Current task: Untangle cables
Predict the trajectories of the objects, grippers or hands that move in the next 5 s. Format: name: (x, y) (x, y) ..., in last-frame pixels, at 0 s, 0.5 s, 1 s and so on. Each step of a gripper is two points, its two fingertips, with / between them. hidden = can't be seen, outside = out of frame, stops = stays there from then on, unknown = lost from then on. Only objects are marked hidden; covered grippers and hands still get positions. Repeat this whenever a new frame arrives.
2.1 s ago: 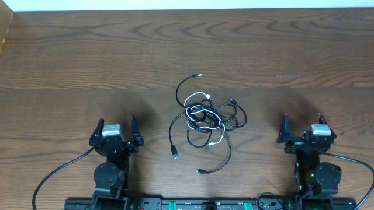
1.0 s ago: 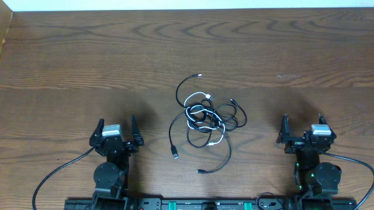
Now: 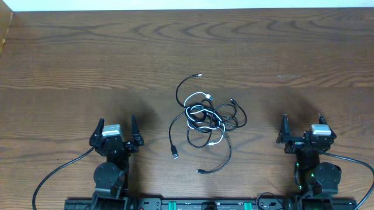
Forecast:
robot's left gripper: (104, 118)/(133, 116) (104, 118)/(133, 116) (104, 118)/(133, 116) (104, 118)/(133, 116) (104, 118)/(133, 116) (104, 118)/(133, 116) (105, 122)/(134, 120) (113, 116)/(141, 116) (143, 111)/(166, 122) (149, 108)/(170, 119) (157, 108)/(178, 118)

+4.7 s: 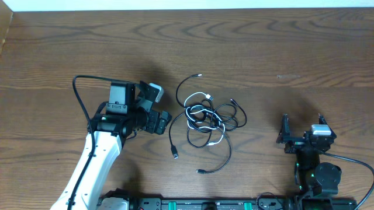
robot's left gripper: (149, 107)/(170, 117) (163, 97)/(186, 106) (165, 100)/(188, 105) (165, 105)/(189, 105) (168, 112)/(192, 110) (173, 117)/(197, 114) (176, 113)/(198, 110) (180, 110)/(202, 107) (180, 113)/(199, 110) (180, 113)/(198, 110) (184, 114)/(193, 112)

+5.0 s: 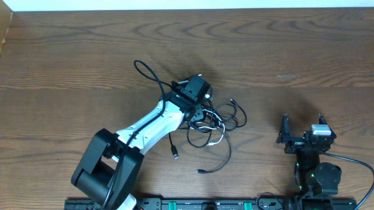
white cable: (205, 118) (204, 118) (202, 116) (197, 105) (200, 92) (205, 83) (211, 91) (216, 98) (220, 104) (224, 110) (226, 110)
black cable with large USB plug: (201, 132) (200, 132) (198, 128) (191, 113) (196, 95) (201, 81) (207, 88) (211, 95) (214, 101) (217, 107) (219, 108)
thin black cable: (214, 109) (215, 110) (214, 111) (208, 108) (212, 98) (215, 92) (220, 101) (224, 108) (228, 113) (232, 117) (237, 118)
robot's left gripper: (184, 114)/(193, 112) (188, 113)/(190, 112) (190, 108)/(191, 108) (189, 88)/(190, 89) (190, 76)/(191, 77) (198, 70)/(200, 71) (210, 78)/(211, 79) (212, 86)/(213, 87) (219, 94)/(220, 95) (229, 102)/(230, 103) (229, 103)/(229, 104)
robot's right gripper: (285, 116)/(318, 117) (285, 116)/(318, 117) (285, 116)/(318, 117) (285, 116)/(318, 117) (285, 116)/(318, 117) (283, 115)/(316, 115) (275, 116)/(308, 110) (259, 111)/(287, 90) (244, 124)/(257, 90) (236, 119)/(242, 94) (236, 102)/(236, 102)

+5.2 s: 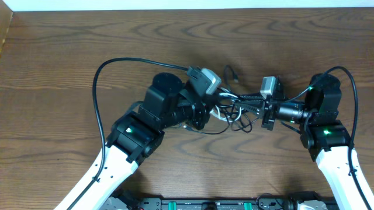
white cable: (225, 106) (216, 94) (221, 96) (224, 98) (224, 100) (225, 101) (225, 102) (224, 108) (225, 113) stops
black cable with large USB plug: (219, 106) (220, 101) (220, 101) (220, 101) (222, 101) (224, 103) (226, 105) (224, 109) (224, 114) (223, 119) (221, 120)
thin black cable: (239, 117) (235, 109) (237, 110) (237, 111) (238, 112) (240, 114) (243, 115) (242, 118) (241, 120) stops
robot's left gripper: (220, 95)/(220, 95) (183, 82)/(185, 83) (207, 91)/(208, 91) (218, 95)/(219, 97) (219, 93)/(221, 95) (206, 84)/(226, 111) (196, 86)/(215, 116) (201, 94)/(213, 129) (217, 105)/(221, 127) (224, 108)/(227, 130) (224, 111)/(225, 112)
robot's right gripper: (236, 100)/(236, 100) (236, 95)/(236, 95) (236, 95)/(236, 95) (236, 97)/(236, 97) (235, 102)/(235, 102) (234, 104)/(234, 104) (241, 101)/(241, 101) (241, 109)/(241, 109) stops

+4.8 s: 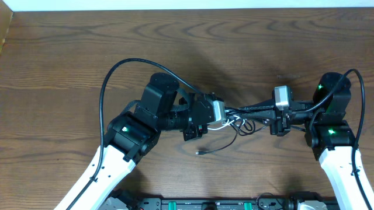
white cable: (225, 118) (223, 110) (209, 98) (209, 92) (221, 95) (226, 101) (229, 107) (226, 105) (212, 97) (187, 90) (176, 86)
black cable with large USB plug: (222, 122) (220, 117) (203, 107) (203, 100) (215, 102) (219, 108) (222, 113) (219, 112) (208, 103) (189, 89) (180, 83)
thin black cable: (241, 122) (239, 121) (219, 103) (217, 95) (231, 100) (234, 102) (239, 106) (239, 106) (234, 100) (226, 93) (218, 88)
robot's left gripper: (225, 116)/(225, 118) (219, 97)/(220, 98) (197, 86)/(198, 87) (198, 85)/(199, 86) (219, 88)/(219, 89) (228, 99)/(229, 101) (233, 108)/(234, 109) (235, 108)/(236, 109) (202, 86)/(203, 87) (162, 75)/(163, 75) (153, 73)/(154, 73)
robot's right gripper: (241, 112)/(241, 112) (239, 107)/(239, 107) (240, 107)/(240, 107) (242, 105)/(245, 91) (240, 107)/(243, 92) (244, 92)/(244, 92) (246, 89)/(253, 81) (241, 94)/(258, 76) (272, 91)/(299, 99) (288, 93)/(313, 108) (285, 90)/(309, 104)

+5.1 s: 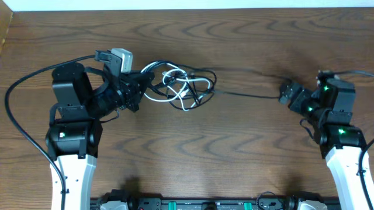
white cable: (175, 85) (166, 92) (195, 104) (213, 112) (214, 105) (204, 98) (193, 97) (188, 93) (215, 98) (223, 104) (215, 102)
black cable with large USB plug: (178, 82) (165, 89) (194, 101) (211, 108) (213, 105) (208, 97) (217, 92) (192, 97) (213, 101) (220, 105) (214, 105)
thin black cable: (217, 87) (178, 93) (211, 111) (226, 117) (227, 119) (222, 116) (219, 111) (183, 124) (203, 121) stops
robot's left gripper: (152, 72)/(153, 73) (168, 80)/(169, 80) (196, 91)/(196, 92) (219, 102)/(219, 103) (210, 86)/(211, 87) (182, 79)/(184, 79) (172, 83)/(173, 83) (188, 79)/(189, 80) (212, 85)/(213, 86) (224, 93)/(225, 94) (218, 89)/(218, 90)
robot's right gripper: (282, 83)/(306, 95) (246, 102)/(261, 82) (227, 124)/(234, 91) (227, 112)/(229, 103) (230, 103)/(230, 103) (233, 93)/(233, 93) (252, 78)/(252, 78) (247, 87)/(261, 72) (238, 108)/(247, 80) (228, 117)/(234, 88) (232, 102)/(232, 102)

